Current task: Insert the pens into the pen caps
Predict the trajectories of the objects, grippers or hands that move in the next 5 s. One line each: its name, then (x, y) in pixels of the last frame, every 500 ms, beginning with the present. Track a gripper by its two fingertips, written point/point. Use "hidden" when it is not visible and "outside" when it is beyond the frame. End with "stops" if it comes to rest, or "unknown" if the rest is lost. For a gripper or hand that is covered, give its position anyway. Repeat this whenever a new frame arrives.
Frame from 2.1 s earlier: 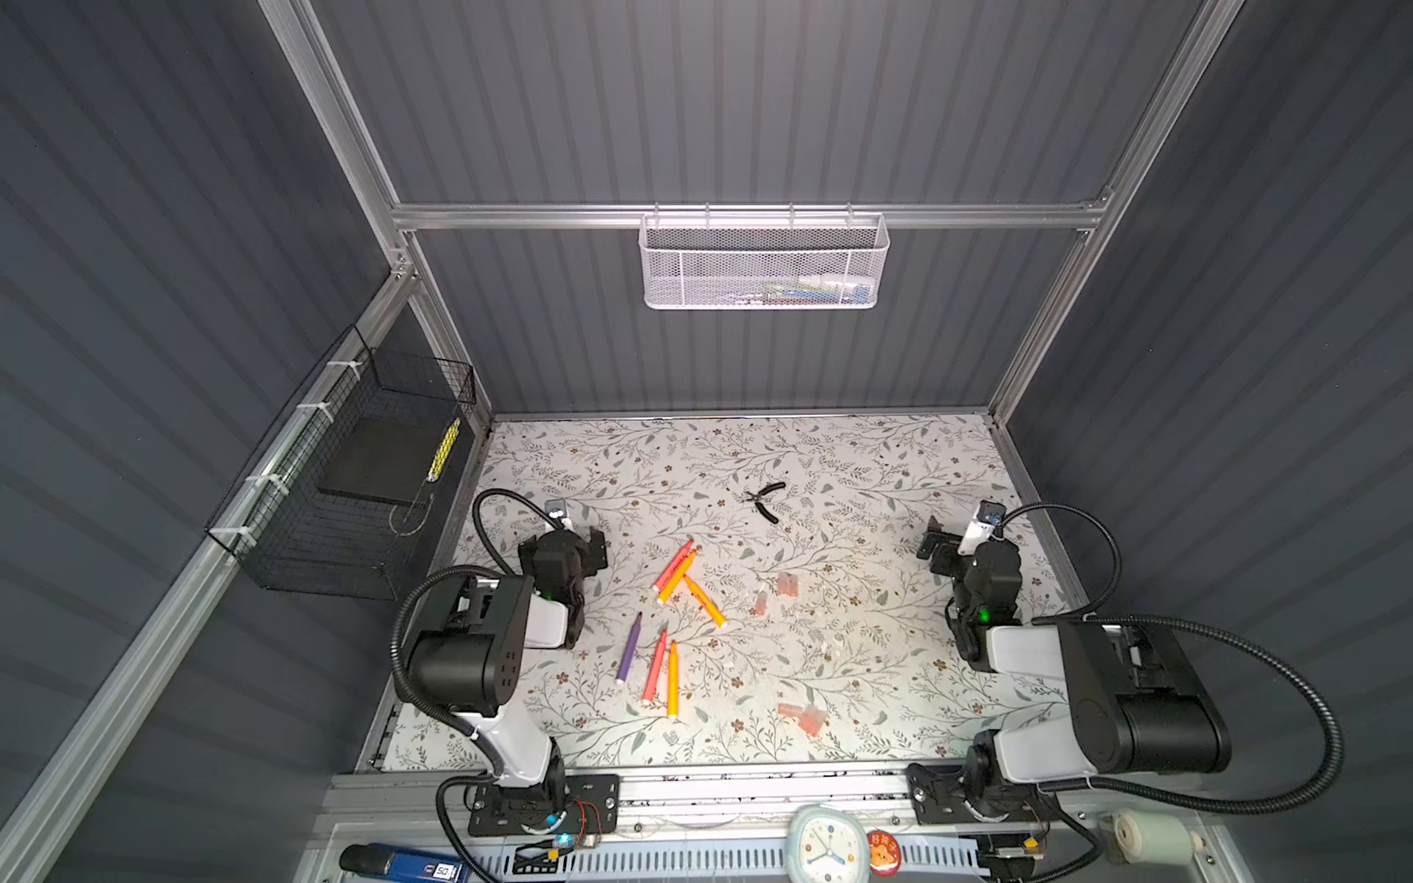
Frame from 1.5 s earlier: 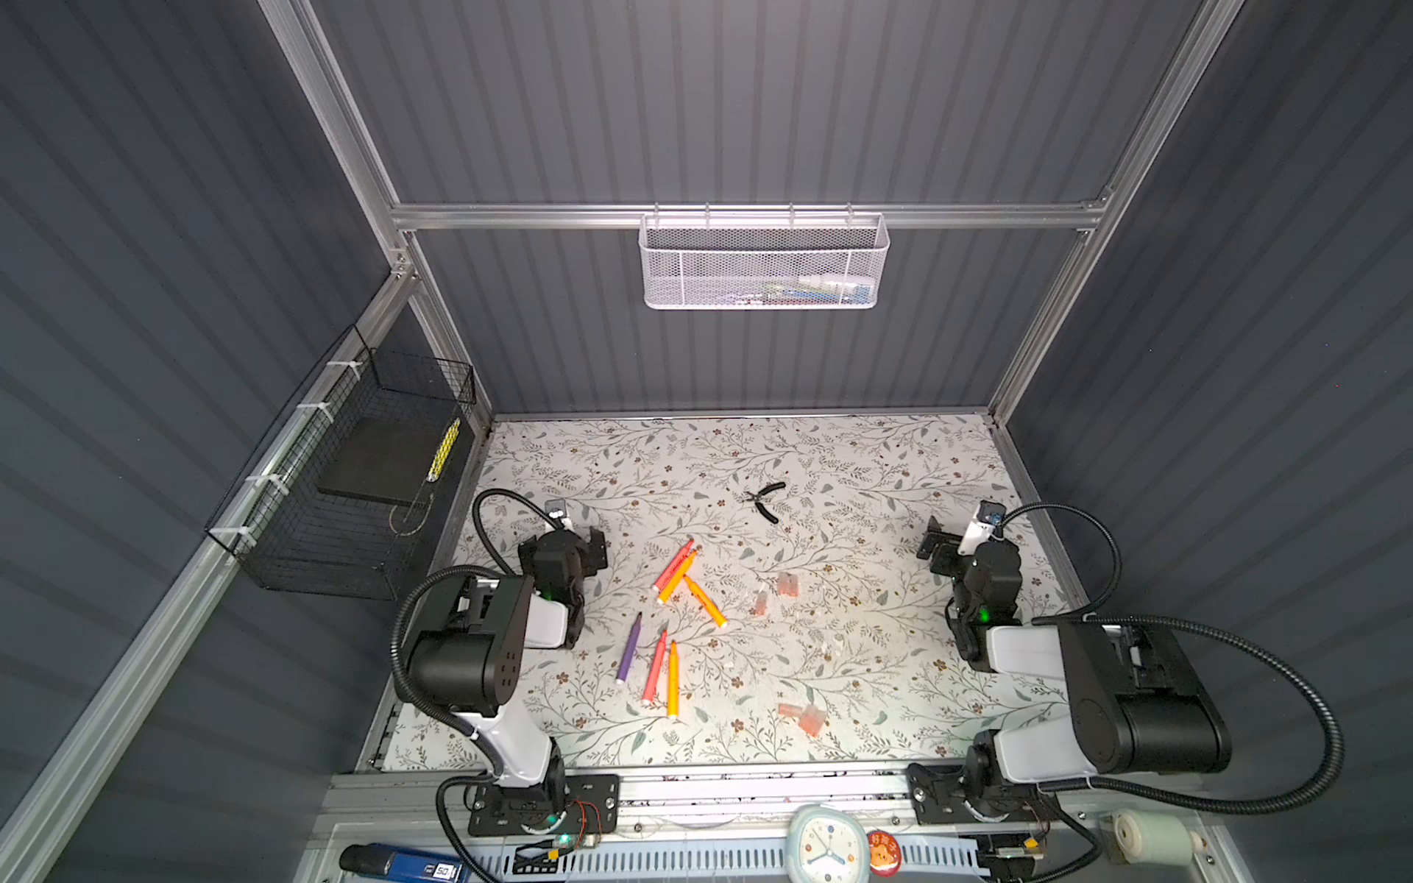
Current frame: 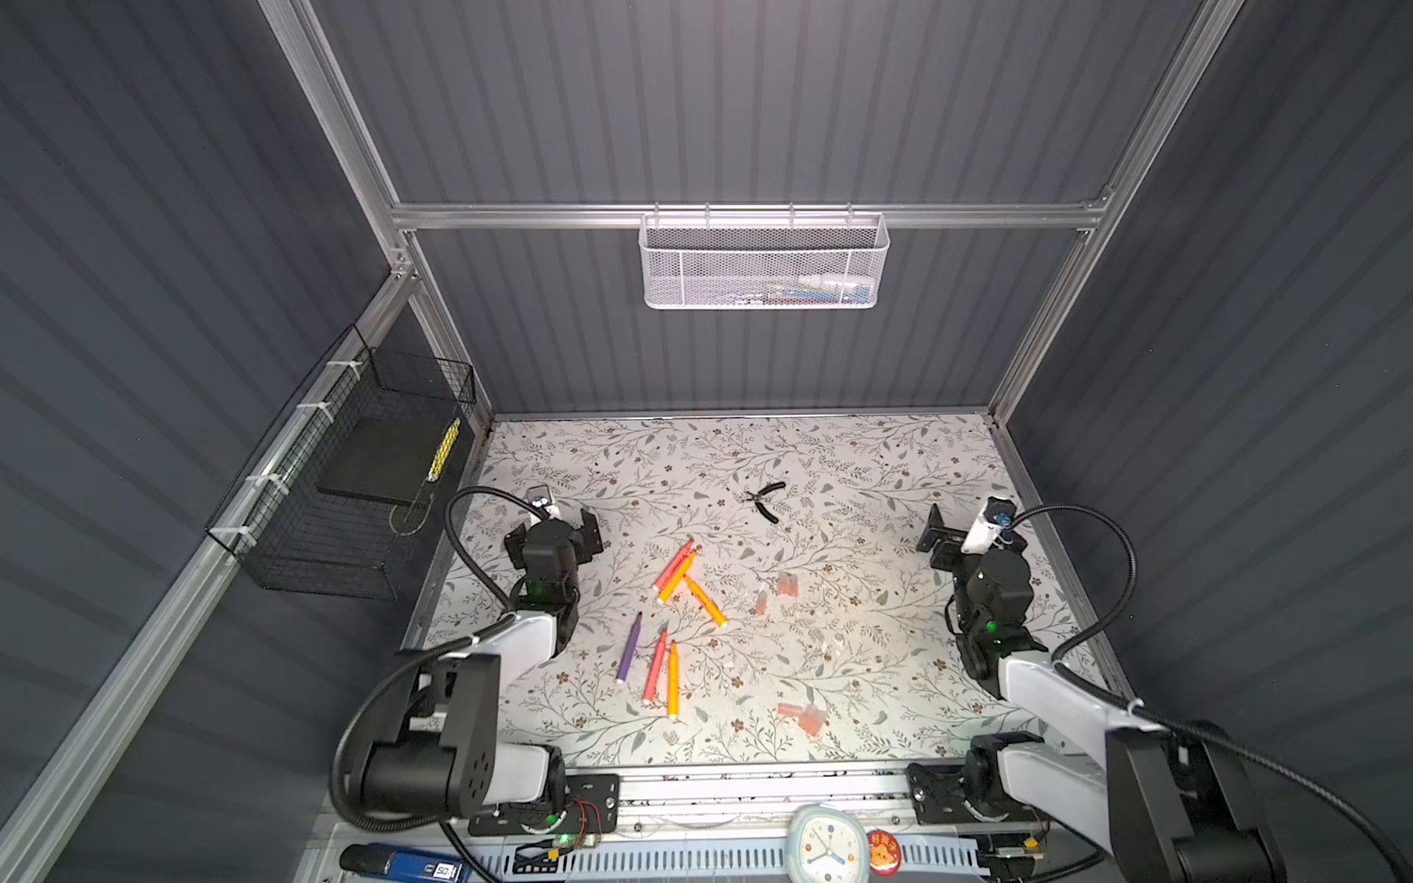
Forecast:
robot's left gripper: (526, 525)/(581, 512) (504, 536)/(557, 505) (510, 577)/(559, 541) (553, 579)/(590, 551) (663, 614)/(702, 597) (688, 615)/(724, 597) (692, 613)/(725, 597) (699, 612)/(727, 600) (698, 615)/(720, 605) (704, 611)/(712, 607) (725, 592)/(732, 591)
robot's right gripper: (934, 506)/(994, 518) (941, 514)/(990, 532) (922, 536)/(969, 559) (921, 531)/(967, 555) (906, 529)/(953, 549) (904, 528)/(953, 547) (903, 528)/(952, 547) (903, 528)/(952, 547) (902, 529)/(952, 547) (902, 529)/(952, 547) (894, 532)/(939, 553)

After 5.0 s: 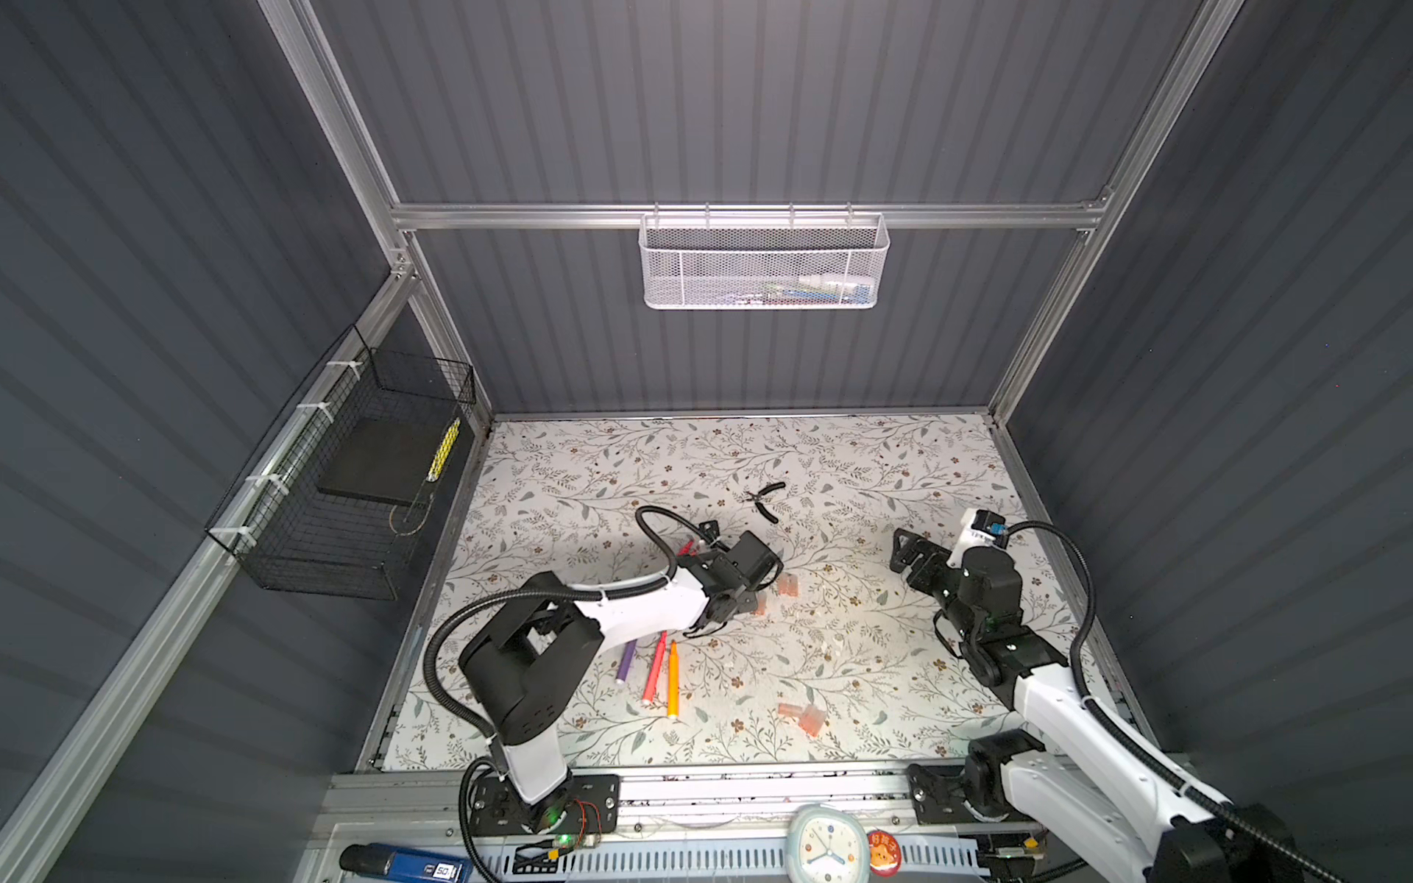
robot's left gripper: (725, 592)/(732, 591) (763, 583)/(770, 585) (775, 595)/(781, 598) (784, 601)/(790, 604) (784, 602)/(790, 606) (786, 603)/(791, 607) (770, 592)/(793, 604) (782, 596)/(791, 602) stops
robot's right gripper: (895, 532)/(940, 553) (807, 565)/(829, 575) (802, 572)/(816, 579) (788, 573)/(802, 580) (786, 566)/(794, 570) (783, 568)/(790, 572) (779, 567)/(783, 570) (775, 568)/(780, 570) stops

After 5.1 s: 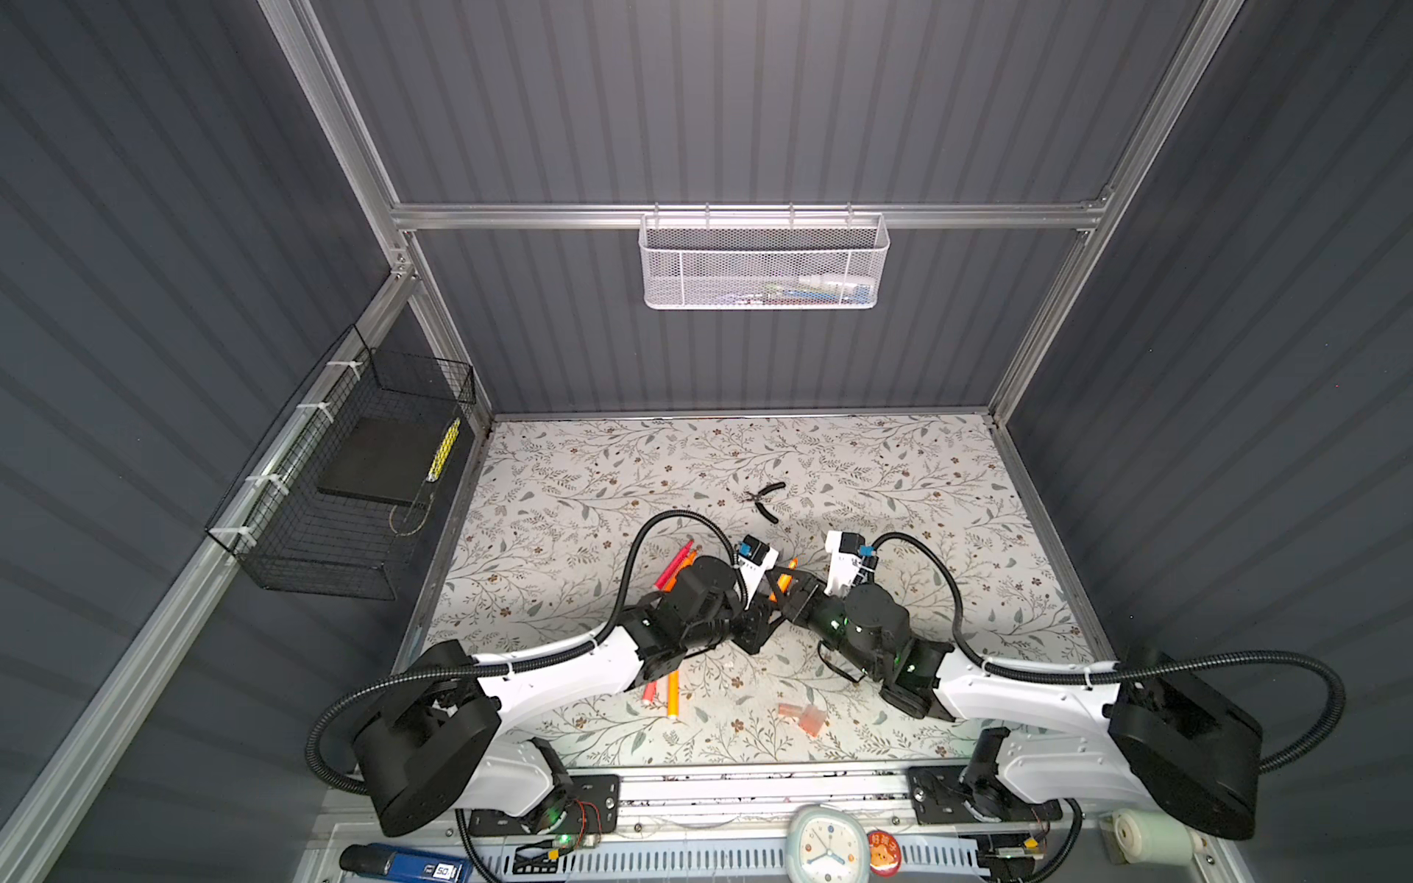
orange pen: (777, 596) (761, 575) (744, 554) (729, 550) (715, 557) (701, 564) stops
robot's left gripper: (775, 602)/(789, 611) (780, 603)/(787, 607) (746, 575)/(754, 577) (693, 577)/(701, 579) stops
robot's right gripper: (767, 569)/(771, 571) (763, 567)/(768, 569) (786, 567)/(806, 574) (788, 634)/(808, 630) (768, 719)/(784, 710) (764, 733)/(784, 726) (772, 727)/(794, 723) (761, 716)/(791, 714) (760, 706)/(791, 705) (753, 682)/(788, 683) (757, 651)/(793, 655)

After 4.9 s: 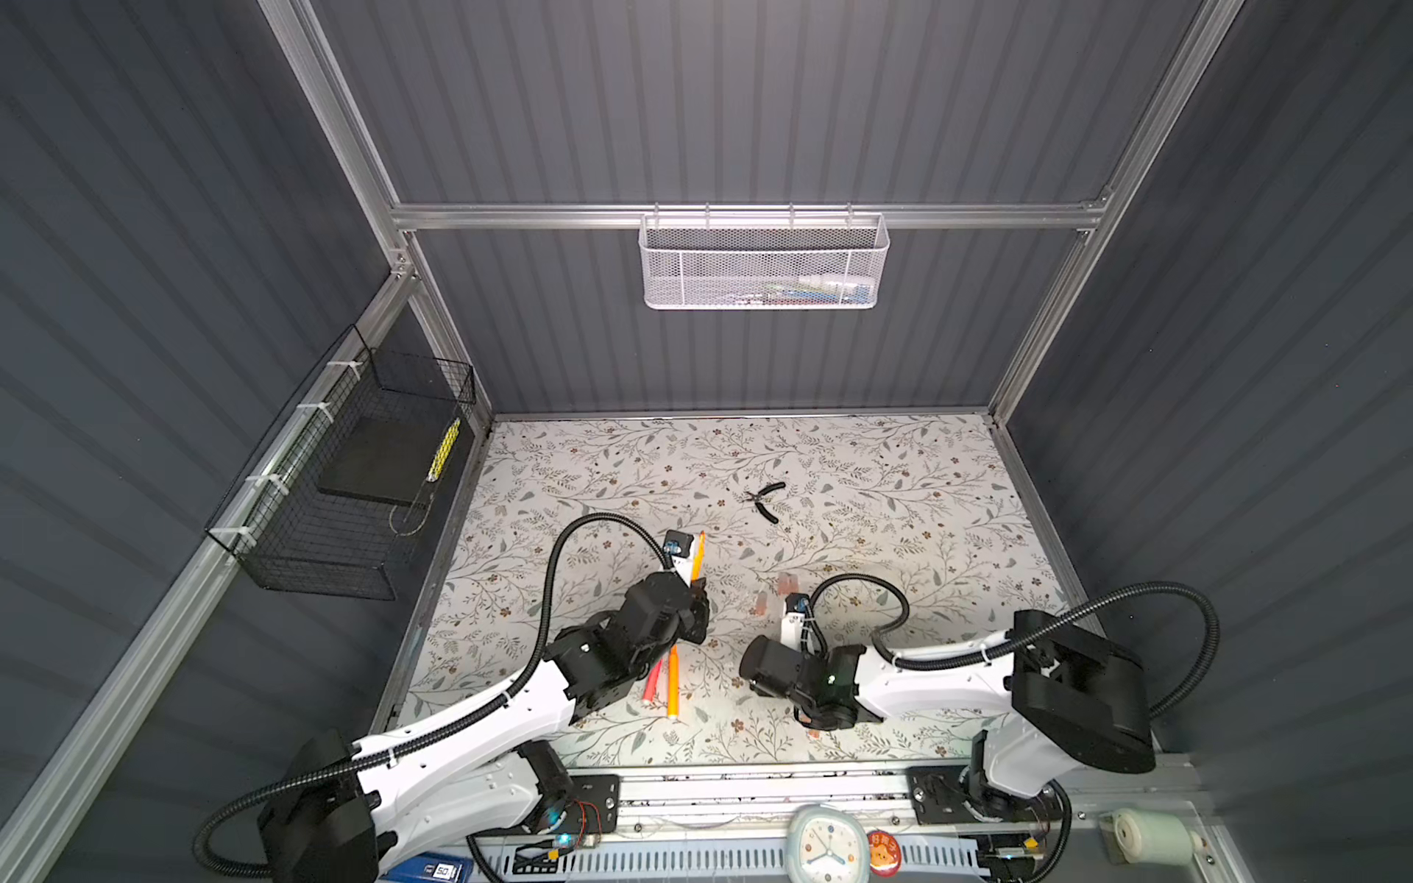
orange pen: (698, 563) (698, 563) (698, 563) (697, 563) (696, 563) (689, 559) (682, 555) (671, 558) (673, 556) (731, 578) (760, 580)
robot's left gripper: (696, 579)/(704, 582) (696, 578)/(704, 580) (696, 578)/(703, 581) (696, 578)/(704, 581) (695, 577)/(703, 579) (694, 577)/(702, 580) (685, 572)/(693, 574) (674, 573)/(682, 574) (683, 574)/(691, 575) (743, 597)/(750, 600) (774, 600)/(780, 604)
robot's right gripper: (755, 659)/(791, 662) (753, 635)/(785, 636) (753, 641)/(787, 641) (759, 671)/(795, 669) (758, 660)/(794, 661) (749, 644)/(783, 644) (763, 645)/(782, 645) (770, 642)/(779, 642) (792, 624)/(801, 626) (840, 575)/(847, 578) (855, 542)/(861, 545)

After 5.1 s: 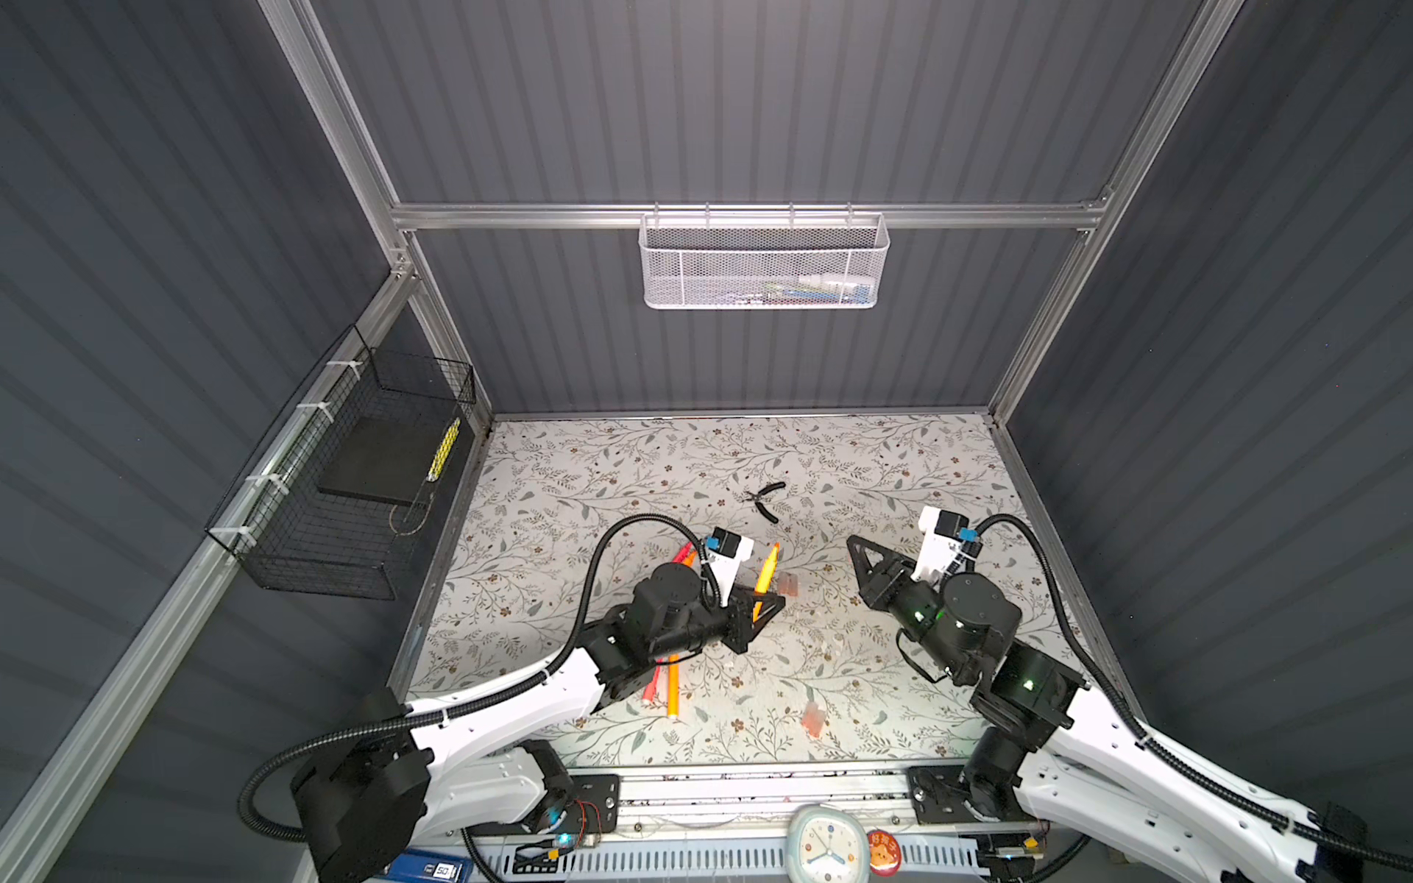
orange pen: (766, 581) (778, 593) (786, 600) (787, 600) (788, 597) (787, 595) (787, 593) (791, 587) (792, 586) (787, 598) (787, 605)
translucent pink pen cap: hidden hidden (806, 540) (803, 543) (800, 546) (798, 549) (798, 551) (802, 549) (806, 552) (806, 567) (806, 576)
robot's left gripper: (779, 600)/(784, 603) (800, 614)/(805, 617) (803, 617)/(808, 621) (804, 615)/(809, 619) (804, 613)/(809, 617) (800, 607)/(805, 610) (807, 598)/(812, 601) (808, 601)/(813, 605) (810, 594)/(816, 600) (798, 616)/(803, 622) (800, 622)/(805, 628)
robot's right gripper: (850, 538)/(855, 540) (816, 530)/(819, 531) (807, 528)/(810, 530) (801, 534)/(805, 536) (799, 537)/(802, 538) (794, 544)/(797, 545) (797, 541)/(800, 541) (798, 546)/(802, 545) (799, 574)/(815, 570) (812, 566)/(826, 563) (793, 558)/(804, 557)

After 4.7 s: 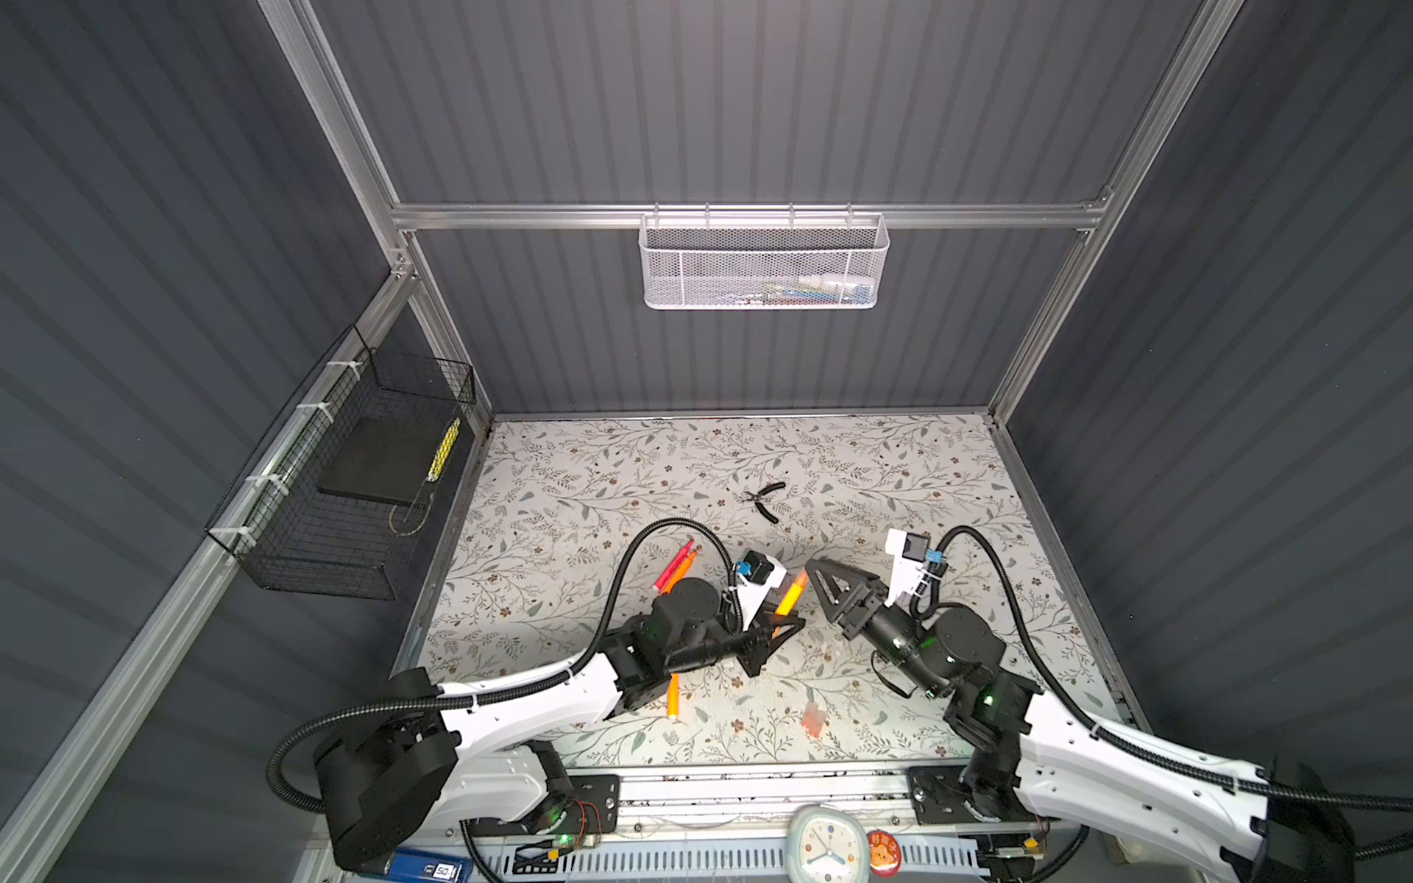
orange pen: (786, 603) (788, 607) (788, 607) (783, 608) (777, 609) (771, 611) (795, 612) (837, 618) (870, 638) (879, 634) (882, 622)
robot's left gripper: (799, 618)/(804, 624) (801, 624)/(806, 630) (798, 622)/(803, 628) (797, 619)/(802, 625) (786, 616)/(790, 622) (772, 612)/(776, 618) (732, 576)/(764, 606) (687, 566)/(734, 585) (649, 579)/(702, 582) stops
robot's right gripper: (807, 563)/(818, 561) (791, 551)/(801, 551) (789, 557)/(793, 557) (792, 560)/(796, 559) (782, 559)/(786, 558) (775, 560)/(779, 561) (784, 579)/(788, 580) (871, 586)/(876, 589) (898, 606)/(903, 611) (913, 617)/(919, 625) (903, 588)/(910, 596)

